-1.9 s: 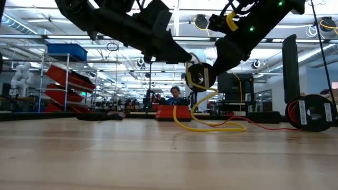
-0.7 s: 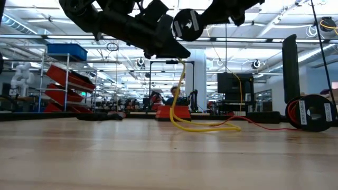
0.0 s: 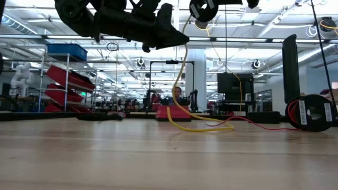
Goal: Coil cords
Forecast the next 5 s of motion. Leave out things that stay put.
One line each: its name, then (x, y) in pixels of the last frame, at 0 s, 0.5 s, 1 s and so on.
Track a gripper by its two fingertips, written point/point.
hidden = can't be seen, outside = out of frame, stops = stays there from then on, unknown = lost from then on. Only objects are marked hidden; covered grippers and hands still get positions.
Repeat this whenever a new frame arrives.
black spool for yellow cord: (204, 8) (205, 9) (205, 10) (205, 10) (203, 12) (200, 16) (195, 23) (187, 44) (190, 64) (200, 72) (212, 71)
yellow cord: (189, 110) (189, 111) (190, 111) (190, 111) (192, 111) (195, 110) (198, 110) (199, 110) (198, 111) stops
robot's left gripper: (186, 41)/(188, 39) (190, 52)/(192, 51) (193, 56)/(196, 54) (193, 62)/(196, 61) (192, 66)/(192, 66) (194, 64)/(194, 64) (205, 57)/(205, 56) (206, 56)/(206, 56) (204, 60)/(205, 60) (203, 63)/(203, 63) (202, 64)/(202, 64)
robot's right gripper: (211, 3)/(211, 3) (212, 2)/(212, 2) (212, 2)/(212, 2) (212, 3)/(212, 3) (212, 3)/(212, 3) (212, 4)/(212, 4) (200, 17)/(200, 17) (189, 40)/(189, 40) (193, 59)/(193, 59) (202, 65)/(202, 65) (217, 61)/(217, 61)

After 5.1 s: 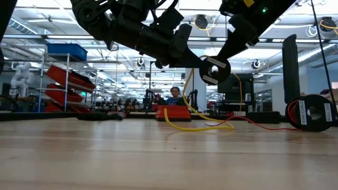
black spool for yellow cord: (215, 70) (219, 55) (218, 44) (220, 32) (222, 19) (224, 11) (222, 7) (215, 7) (203, 17) (198, 23) (200, 23)
yellow cord: (196, 113) (193, 115) (193, 113) (201, 104) (210, 94) (214, 87) (215, 83) (218, 81) (222, 84) (211, 93) (208, 91)
robot's left gripper: (202, 65)/(202, 65) (198, 71)/(198, 71) (197, 72)/(198, 71) (193, 71)/(196, 71) (194, 63)/(197, 64) (195, 56)/(198, 56) (197, 59)/(198, 59) (200, 56)/(200, 55) (201, 59)/(201, 59) (200, 77)/(201, 77) (196, 85)/(199, 85)
robot's right gripper: (218, 60)/(218, 60) (221, 47)/(221, 47) (218, 38)/(218, 38) (223, 23)/(223, 23) (225, 13)/(225, 13) (229, 3)/(229, 3) outside outside (207, 10)/(207, 10) (203, 16)/(203, 16) (206, 18)/(206, 18)

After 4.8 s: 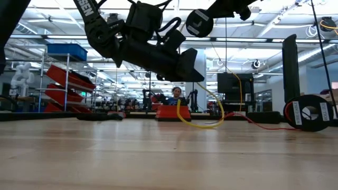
black spool for yellow cord: (200, 23) (201, 24) (201, 24) (201, 23) (201, 24) (201, 22) (204, 13) (215, 1) (220, 1) hidden (215, 1)
yellow cord: (209, 91) (206, 90) (207, 91) (207, 92) (207, 93) (208, 88) (210, 83) (216, 73) (217, 64) (221, 58) (213, 68)
robot's left gripper: (201, 79)/(203, 79) (194, 83)/(197, 83) (193, 83)/(199, 82) (192, 81)/(198, 80) (199, 92)/(203, 91) (203, 90)/(203, 90) (202, 83)/(205, 82) (199, 38)/(201, 37) (197, 23)/(199, 21) outside (193, 3)/(197, 0)
robot's right gripper: (204, 17)/(204, 17) (206, 18)/(206, 18) (206, 17)/(206, 17) (205, 17)/(205, 17) (205, 17)/(205, 17) (205, 17)/(205, 17) (209, 6)/(209, 6) outside outside outside outside

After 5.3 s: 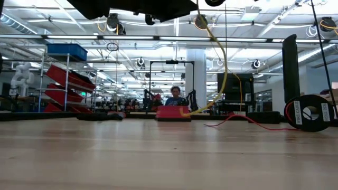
black spool for yellow cord: (215, 1) (215, 1) (214, 2) (213, 3) hidden (181, 1) (184, 3) (187, 6) (188, 14) (189, 23) (196, 25)
yellow cord: (223, 66) (210, 71) (206, 67) (202, 63) (203, 70) (205, 74) (207, 79) (210, 83) (213, 88) (217, 92) (219, 94)
robot's left gripper: (190, 11)/(197, 7) (197, 27)/(204, 22) (197, 31)/(199, 30) (194, 30)/(194, 30) (196, 41)/(196, 41) (198, 43)/(199, 43) (199, 43)/(200, 42) (201, 42)/(202, 41) (204, 54)/(205, 53) (207, 46)/(208, 45) (202, 63)/(208, 59)
robot's right gripper: outside outside outside outside outside outside outside outside (190, 8)/(190, 8) (187, 20)/(187, 20) (187, 18)/(187, 18)

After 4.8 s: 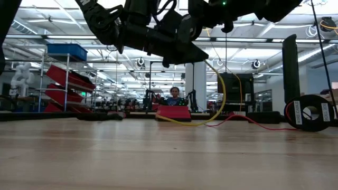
black spool for yellow cord: (190, 28) (205, 21) (220, 13) (231, 11) (232, 1) (230, 1) (227, 1) (224, 1) (223, 2) (222, 6) (220, 9)
yellow cord: (219, 95) (220, 91) (222, 88) (230, 81) (231, 79) stops
robot's left gripper: (205, 58)/(207, 56) (204, 60)/(210, 55) (204, 28)/(206, 18) (200, 11)/(202, 1) (204, 5)/outside (208, 2)/outside outside outside outside (215, 1)/(215, 1) (213, 5)/(213, 5)
robot's right gripper: (188, 21)/(188, 21) (193, 9)/(193, 9) (215, 6)/(215, 6) outside outside outside outside outside outside outside (235, 16)/(234, 20)

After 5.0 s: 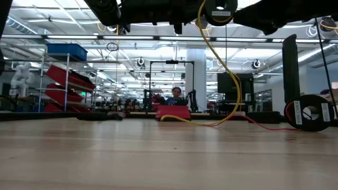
black spool for yellow cord: (220, 9) (220, 9) (220, 9) (220, 12) (216, 28) (206, 55) (203, 65) (203, 66) (204, 58) (204, 52) (199, 42)
yellow cord: (230, 78) (230, 78) (230, 78) (231, 79) (232, 83) (235, 90) (221, 88) (202, 94) (189, 106) (190, 107) (197, 106)
robot's left gripper: (213, 5)/(213, 5) (213, 5)/(213, 5) (213, 5)/(213, 5) (213, 8)/(213, 8) (211, 23)/(211, 23) (202, 50)/(202, 50) (197, 59)/(197, 59) (200, 55)/(200, 55) (199, 51)/(199, 51) (203, 45)/(203, 45) (203, 26)/(203, 26)
robot's right gripper: (235, 16)/(234, 20) (243, 61)/(242, 63) (241, 86)/(241, 87) (231, 93)/(231, 93) (231, 92)/(231, 92) (235, 81)/(235, 81) (229, 59)/(229, 59) (203, 54)/(203, 54) (188, 69)/(188, 69) (193, 73)/(193, 73) (199, 76)/(200, 76)

